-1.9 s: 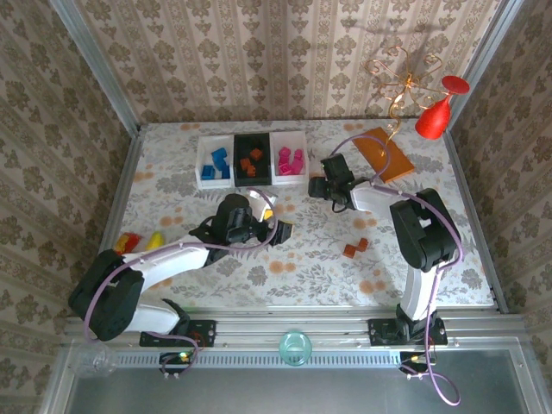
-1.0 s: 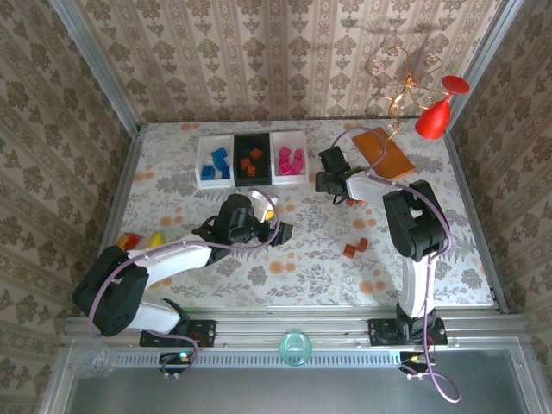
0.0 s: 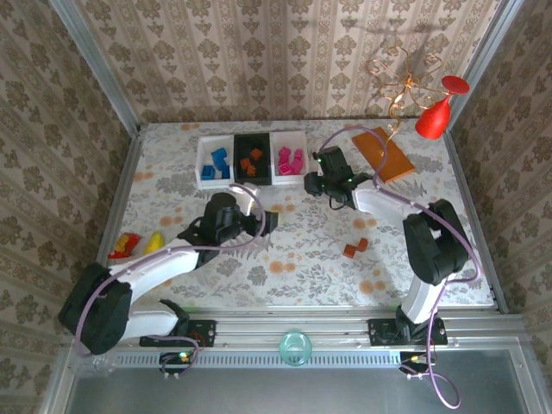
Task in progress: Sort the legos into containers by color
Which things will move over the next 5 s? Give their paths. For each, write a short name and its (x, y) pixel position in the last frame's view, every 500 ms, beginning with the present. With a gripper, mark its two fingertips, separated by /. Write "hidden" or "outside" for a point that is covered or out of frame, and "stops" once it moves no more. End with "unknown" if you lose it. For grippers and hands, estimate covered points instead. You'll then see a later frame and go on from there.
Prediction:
robot's left gripper: (254, 202)/(276, 212) (196, 199)/(223, 197) (182, 205)/(210, 199) (181, 205)/(210, 199) (186, 204)/(213, 200) (238, 203)/(262, 211) (270, 209)/(290, 224) (273, 212)/(292, 227) (273, 212)/(292, 227) (273, 212)/(292, 227) (254, 203)/(277, 215)
robot's right gripper: (309, 182)/(318, 181) (253, 183)/(261, 181) (227, 177)/(235, 175) (218, 159)/(226, 157) (219, 151)/(233, 148) (290, 167)/(310, 165) (340, 174)/(360, 175) (340, 172)/(358, 173) (337, 178)/(352, 178) (337, 181)/(349, 181) (323, 181)/(332, 180)

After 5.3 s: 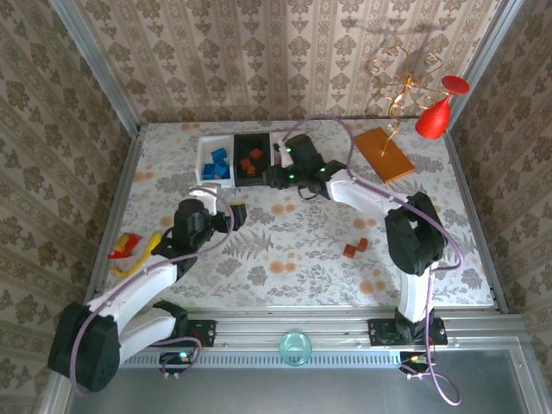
robot's left gripper: (215, 200)/(242, 204) (188, 202)/(218, 199) (187, 202)/(216, 199) (215, 203)/(242, 206) (260, 208)/(282, 221) (259, 206)/(281, 220) (258, 204)/(281, 218) (249, 200)/(273, 213) (210, 198)/(238, 200) (210, 198)/(238, 200) (232, 203)/(257, 209)
robot's right gripper: (269, 176)/(277, 174) (218, 154)/(225, 153) (218, 143)/(231, 141) (252, 165)/(271, 159) (339, 214)/(361, 214) (340, 205)/(356, 207) (339, 195)/(355, 198) (337, 194)/(344, 195) (277, 168)/(284, 168) (256, 152)/(264, 152) (299, 166)/(317, 166)

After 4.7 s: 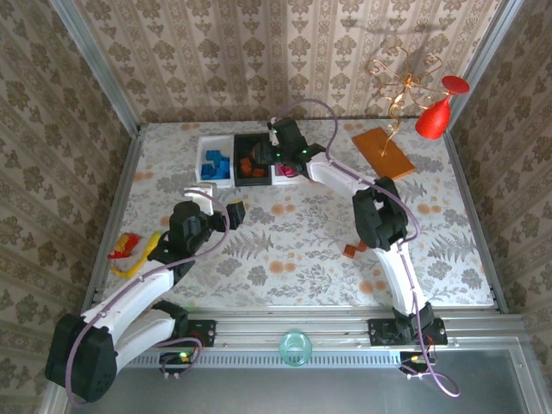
orange lego brick: hidden (364, 196) (364, 195) (361, 194) hidden hidden hidden hidden (261, 163) stops
robot's left gripper: (212, 199)/(240, 201) (255, 205)/(277, 217) (262, 208)/(283, 221) (262, 208)/(283, 221) (261, 208)/(283, 221) (243, 199)/(268, 209) (211, 199)/(237, 199) (213, 199)/(239, 200) (242, 205)/(264, 212) (255, 206)/(276, 215) (264, 209)/(285, 220)
robot's right gripper: (259, 151)/(273, 150) (342, 176)/(363, 179) (354, 186)/(375, 189) (353, 193)/(369, 195) (352, 195)/(362, 196) (308, 181)/(317, 181) (260, 163)/(269, 162) (259, 162)/(275, 159) (343, 173)/(364, 174) (353, 183)/(373, 184) (355, 185)/(367, 185)

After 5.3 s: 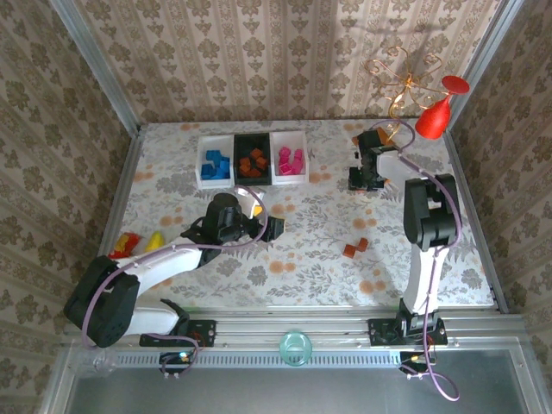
orange lego brick: (361, 185) hidden hidden hidden (254, 163) stops
robot's left gripper: (262, 208)/(284, 219) (222, 200)/(248, 204) (215, 202)/(241, 203) (224, 204)/(249, 207) (260, 208)/(282, 220) (285, 218)/(301, 235) (287, 218)/(303, 236) (287, 217)/(303, 236) (284, 216)/(301, 234) (268, 206)/(290, 221) (222, 202)/(248, 205)
robot's right gripper: (354, 187)/(363, 187) (298, 173)/(306, 172) (253, 162)/(263, 161) (266, 171)/(283, 167) (324, 229)/(344, 226) (337, 250)/(358, 249) (339, 255)/(359, 255) (337, 255)/(354, 254) (341, 253)/(351, 252) (322, 235)/(331, 235) (271, 179)/(280, 179)

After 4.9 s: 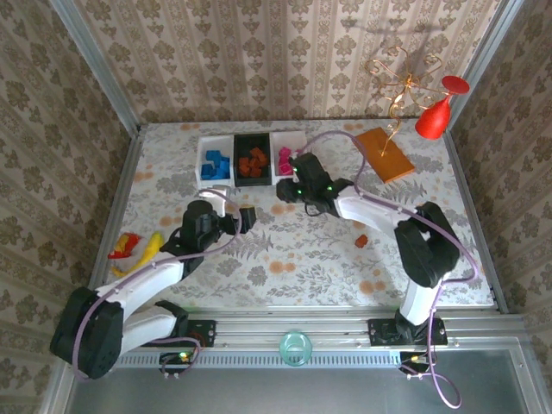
orange lego brick: (361, 241) (361, 241) (361, 241) (359, 242) (357, 242) (351, 243) (343, 246) hidden hidden hidden (255, 170)
robot's left gripper: (226, 203)/(252, 207) (218, 201)/(245, 203) (227, 203)/(252, 207) (265, 209)/(286, 223) (266, 210)/(287, 224) (266, 210)/(287, 224) (266, 209)/(287, 223) (257, 205)/(281, 218) (217, 201)/(244, 204) (211, 201)/(237, 201) (210, 201)/(237, 201)
robot's right gripper: (281, 189)/(289, 189) (255, 159)/(266, 159) (275, 162)/(290, 163) (342, 215)/(363, 218) (346, 232)/(368, 235) (338, 241)/(358, 241) (336, 247)/(348, 247) (317, 228)/(326, 228) (271, 184)/(279, 183) (248, 156)/(258, 156) (253, 148)/(267, 148)

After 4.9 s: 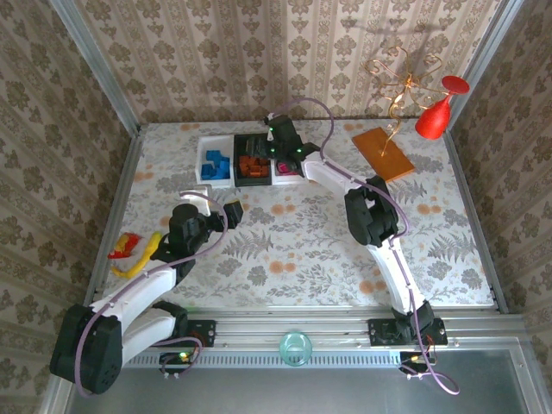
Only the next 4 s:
robot's left gripper: (210, 201)/(237, 201) (208, 199)/(235, 199) (194, 199)/(224, 199) (160, 204)/(191, 201) (163, 196)/(193, 195) stops
robot's right gripper: (251, 145)/(265, 146) (288, 154)/(310, 151) (371, 195)/(405, 199) (373, 204)/(405, 206) (370, 192)/(401, 192) stops

